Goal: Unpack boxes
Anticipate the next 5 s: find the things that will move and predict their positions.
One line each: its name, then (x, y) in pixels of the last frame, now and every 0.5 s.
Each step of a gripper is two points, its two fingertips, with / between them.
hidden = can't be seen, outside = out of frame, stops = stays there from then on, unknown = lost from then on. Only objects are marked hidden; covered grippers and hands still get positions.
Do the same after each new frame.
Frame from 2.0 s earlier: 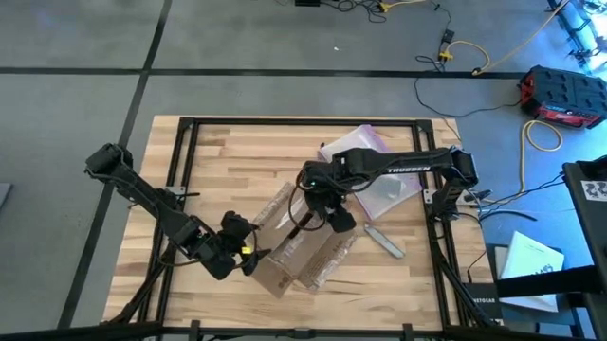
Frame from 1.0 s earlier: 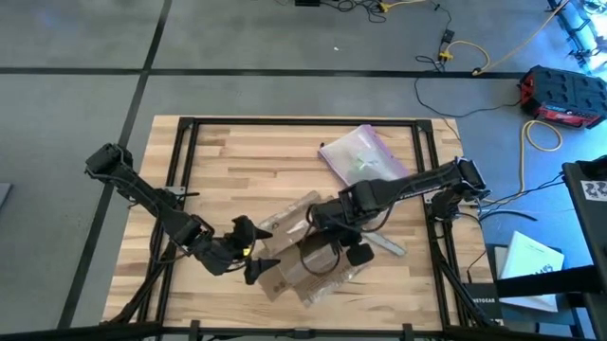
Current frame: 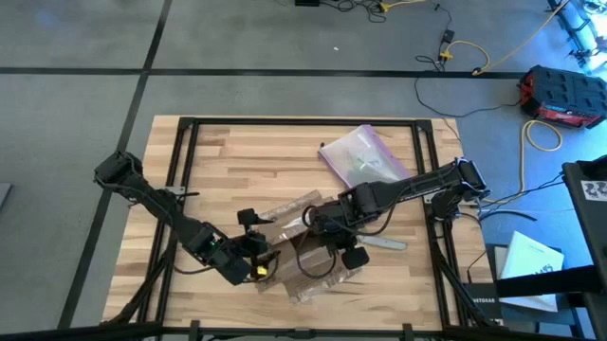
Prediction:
brown cardboard box: (307, 245) (306, 244) (305, 239) (305, 228) (301, 211) (303, 210) (304, 210) (307, 206) (306, 204) (307, 207) (312, 211)
robot's left gripper: (275, 223)/(281, 251) (282, 203)/(287, 217) (293, 206)/(293, 207) (287, 195)/(287, 195) (272, 180)/(272, 180) (273, 185)/(273, 185) (274, 189)/(274, 189) (274, 186)/(274, 186) (272, 187)/(272, 187) (275, 187)/(277, 190) (292, 188)/(296, 209)
robot's right gripper: (335, 246)/(335, 246) (337, 254)/(337, 254) (334, 243)/(334, 243) (329, 224)/(329, 224) (332, 228)/(332, 224) (320, 180)/(326, 168) (306, 183)/(313, 167) (318, 188)/(327, 167) (327, 172)/(330, 164) (329, 169)/(329, 169) (329, 170)/(329, 170)

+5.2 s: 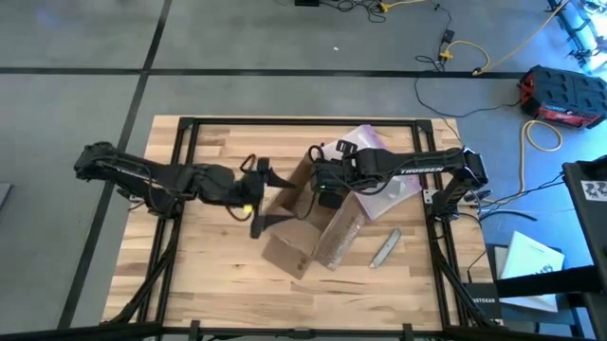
robot's left gripper: (298, 189)/(297, 216) (303, 205)/(296, 229) (308, 206)/(299, 228) (301, 207)/(294, 229) (281, 185)/(277, 209) (295, 189)/(292, 214) (294, 193)/(291, 215) (285, 183)/(283, 204) (280, 186)/(279, 205) (291, 192)/(288, 212) (298, 204)/(294, 223)

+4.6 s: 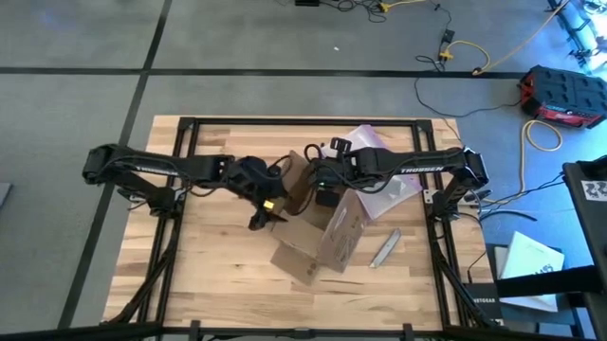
brown cardboard box: (318, 215) (322, 218) (325, 219) (322, 215) (310, 202) (292, 178) (289, 169) (296, 180) (300, 191) (304, 200) (309, 200)
robot's left gripper: (292, 199)/(287, 219) (298, 206)/(295, 224) (299, 215)/(295, 232) (296, 231)/(295, 232) (276, 219)/(276, 219) (250, 187)/(250, 187) (241, 163)/(241, 163) (247, 174)/(247, 174) (249, 192)/(249, 192) (258, 192)/(259, 196) (256, 187)/(262, 207)
robot's right gripper: (322, 169)/(322, 169) (322, 168)/(322, 168) (322, 165)/(322, 165) (323, 164)/(323, 164) (327, 159)/(327, 159) (336, 142)/(336, 142) (340, 174)/(340, 174) (332, 209)/(332, 209) (330, 227)/(330, 227) (330, 235)/(330, 235) (331, 238)/(328, 229)

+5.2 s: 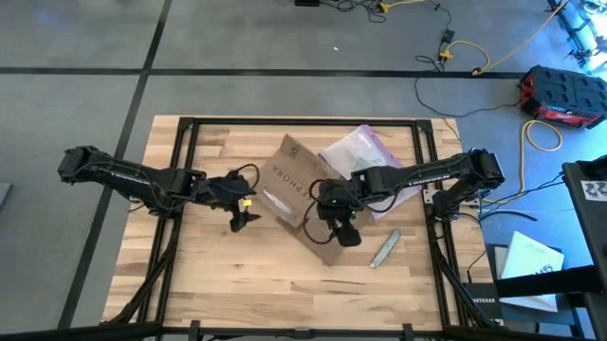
brown cardboard box: (310, 200) (310, 200) (308, 202) (298, 205) (297, 205) (293, 208) (288, 213) (283, 217) stops
robot's left gripper: (257, 194)/(261, 215) (267, 168)/(281, 185) (273, 189)/(287, 201) (263, 192)/(273, 206) (267, 198)/(275, 213) (261, 214)/(268, 229) (258, 209)/(268, 224) (253, 193)/(265, 206) (252, 189)/(265, 202) (258, 181)/(269, 193) (274, 218)/(276, 235)
robot's right gripper: (329, 237)/(325, 222) (316, 207)/(318, 192) (318, 201)/(322, 190) (302, 192)/(304, 185) (295, 174)/(295, 174) (300, 186)/(300, 186) (305, 192)/(305, 192) (308, 208)/(309, 208) (309, 207)/(309, 207) (308, 210)/(308, 200) (345, 237)/(342, 223)

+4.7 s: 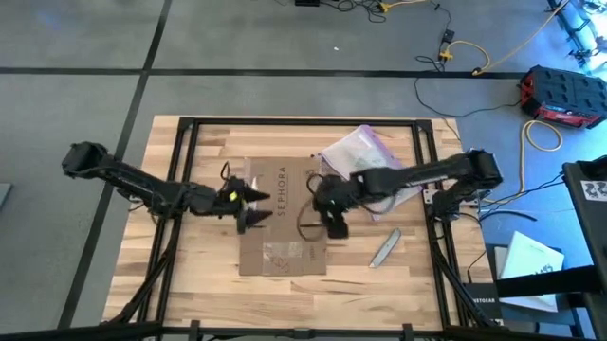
robot's left gripper: (271, 196)/(274, 211) (280, 226)/(281, 243) (279, 230)/(282, 246) (269, 228)/(274, 245) stops
robot's right gripper: (318, 219)/(317, 206) (361, 245)/(357, 232) (397, 251)/(392, 238) (401, 248)/(397, 235) (395, 247)/(392, 234) (394, 248)/(392, 235) (388, 254)/(385, 241) (389, 254)/(386, 242) (391, 253)/(389, 240) (392, 251)/(390, 239) (387, 254)/(386, 247)

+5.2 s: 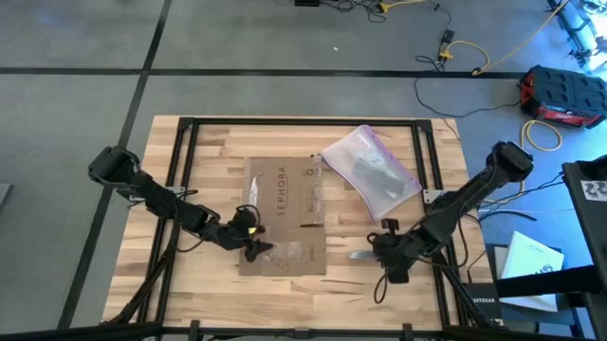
gray utility knife: (371, 256) (335, 223) (320, 193) (313, 164) (306, 135) (304, 135) stops
robot's left gripper: (266, 231)/(273, 245) (273, 230)/(280, 239) (276, 181)/(278, 199) (280, 138)/(284, 158) (292, 124)/(294, 144) (295, 121)/(296, 140) (299, 121)/(299, 140) (300, 123)/(302, 141) stops
robot's right gripper: (379, 259)/(378, 252) (342, 239)/(344, 232) (310, 194)/(310, 188) (301, 165)/(301, 159) (305, 147)/(304, 140) (301, 143)/(302, 137) (301, 146)/(301, 140) stops

